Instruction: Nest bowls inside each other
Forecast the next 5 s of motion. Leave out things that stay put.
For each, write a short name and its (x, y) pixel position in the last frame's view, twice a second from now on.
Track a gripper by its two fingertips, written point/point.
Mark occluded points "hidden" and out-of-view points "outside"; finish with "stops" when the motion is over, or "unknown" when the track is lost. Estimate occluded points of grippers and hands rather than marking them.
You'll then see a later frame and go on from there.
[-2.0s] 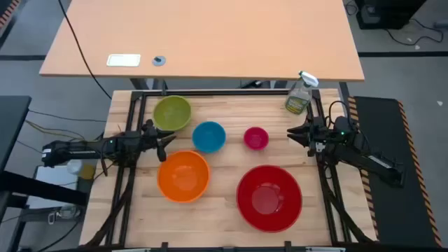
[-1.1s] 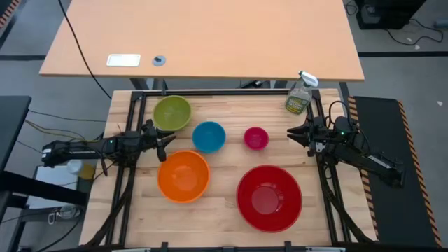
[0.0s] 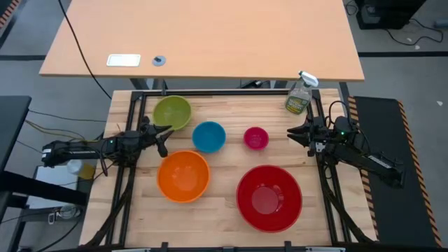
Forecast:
robot's left gripper: (172, 127)/(174, 131) (172, 126)/(174, 130) (153, 105)/(155, 105) (154, 103)/(156, 104) (152, 97)/(155, 97) (162, 108)/(167, 109) (178, 128)/(180, 131) (181, 123)/(184, 128) (175, 139)/(176, 145) (164, 141)/(164, 148) (163, 145)/(165, 151)
robot's right gripper: (287, 135)/(287, 131) (290, 129)/(290, 125) (302, 102)/(302, 99) (278, 96)/(279, 95) (243, 88)/(245, 86) (225, 105)/(227, 102) (216, 122)/(218, 116) (212, 147)/(214, 139) (211, 168)/(217, 161) (207, 175)/(213, 167) (203, 165)/(209, 157)

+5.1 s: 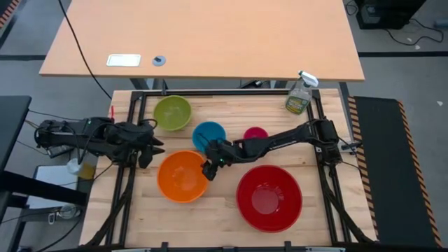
orange bowl: (183, 176) (183, 176) (190, 177) (189, 177) (209, 178) (251, 187) (273, 194) (276, 198) stops
robot's left gripper: (164, 145)/(165, 151) (163, 146)/(164, 152) (162, 146)/(164, 152) (164, 150)/(164, 155) (170, 145)/(169, 151) (178, 149)/(177, 155) (173, 139)/(175, 145) (166, 132)/(169, 138) stops
robot's right gripper: (201, 166)/(207, 158) (201, 167)/(206, 161) (204, 160)/(205, 159) (201, 160)/(201, 159) (210, 151)/(210, 151) (266, 163)/(266, 162) (283, 172)/(283, 171) (281, 177)/(284, 172) (281, 180)/(285, 174) (281, 177)/(288, 174) (274, 168)/(280, 165)

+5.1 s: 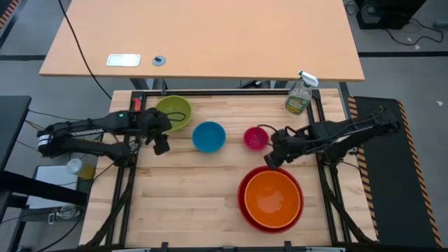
green bowl: (173, 113) (173, 112) (173, 111) (171, 111) (181, 116) (191, 121) (214, 136) (249, 161) (271, 179) (278, 194) (276, 198)
robot's left gripper: (167, 129)/(169, 135) (172, 122)/(172, 131) (171, 122)/(171, 130) (171, 128)/(171, 129) (167, 127)/(167, 127) (177, 131)/(177, 131) (206, 159)/(206, 159) (251, 186)/(251, 186) (263, 200)/(263, 200) (260, 211)/(260, 211) (257, 208)/(257, 208)
robot's right gripper: (270, 163)/(276, 160) (259, 149)/(265, 146) (259, 147)/(265, 144) (258, 145)/(264, 141) (258, 143)/(264, 140) (261, 140)/(267, 136) (284, 132)/(288, 128) (299, 127)/(303, 122) stops

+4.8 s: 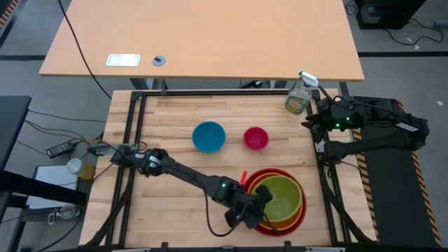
green bowl: (278, 199) (273, 197) (270, 200) stops
blue bowl: (209, 137) (209, 137) (209, 137) (209, 137) (209, 137) (209, 137) (209, 137) (209, 136) (212, 135) (228, 136) (244, 148)
robot's left gripper: (259, 210)/(259, 210) (253, 209)/(253, 209) (256, 207)/(251, 210) (259, 206)/(252, 211) (246, 195)/(243, 202) (233, 179)/(233, 184) (209, 153)/(209, 161) (208, 145)/(206, 154) (207, 151)/(207, 151) (225, 151)/(225, 151) (238, 166)/(238, 166)
robot's right gripper: (302, 124)/(305, 120) (301, 123)/(304, 119) (300, 122)/(303, 118) (300, 123)/(303, 119) (296, 130)/(299, 125) (280, 132)/(282, 127) (275, 129)/(278, 124) (271, 128)/(274, 124) (271, 128)/(274, 123) (271, 126)/(275, 121) (273, 124)/(276, 119)

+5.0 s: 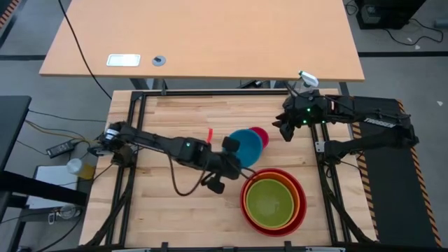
blue bowl: (244, 148) (263, 168) (271, 184) (271, 198) (268, 197) stops
robot's left gripper: (238, 166)/(238, 166) (254, 180)/(254, 180) (258, 211)/(258, 211) (260, 213)/(260, 213) (256, 209)/(255, 209) (258, 208)/(256, 211) (259, 206)/(254, 212) (252, 194)/(249, 203) (232, 182)/(231, 192) (205, 164)/(207, 173) (199, 170)/(200, 179)
robot's right gripper: (273, 124)/(276, 119) (286, 121)/(289, 116) (290, 122)/(293, 117) (290, 122)/(293, 117) (290, 121)/(293, 116) (290, 121)/(293, 116) (289, 121)/(292, 116) (289, 127)/(292, 122) (270, 132)/(275, 128) (261, 136)/(267, 130) (262, 138)/(263, 137)

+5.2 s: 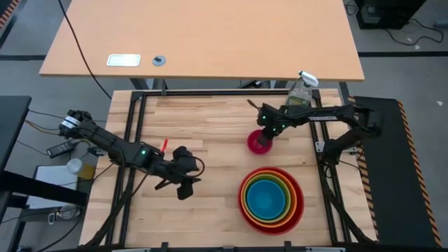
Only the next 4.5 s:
small pink bowl: (260, 142) (263, 162) (267, 181) (269, 197) stops
robot's left gripper: (199, 171)/(201, 180) (208, 169)/(209, 178) (210, 161)/(211, 170) (212, 154)/(214, 163) (212, 153)/(214, 162) (189, 132)/(191, 140) (177, 124)/(179, 128) (163, 123)/(165, 125) (168, 130)/(169, 132) (169, 130)/(171, 134)
robot's right gripper: (263, 137)/(263, 137) (269, 139)/(270, 139) (272, 176)/(272, 175) (268, 187)/(268, 187) (267, 191)/(267, 188) (267, 168)/(268, 162) (274, 151)/(274, 147) (283, 142)/(283, 140) stops

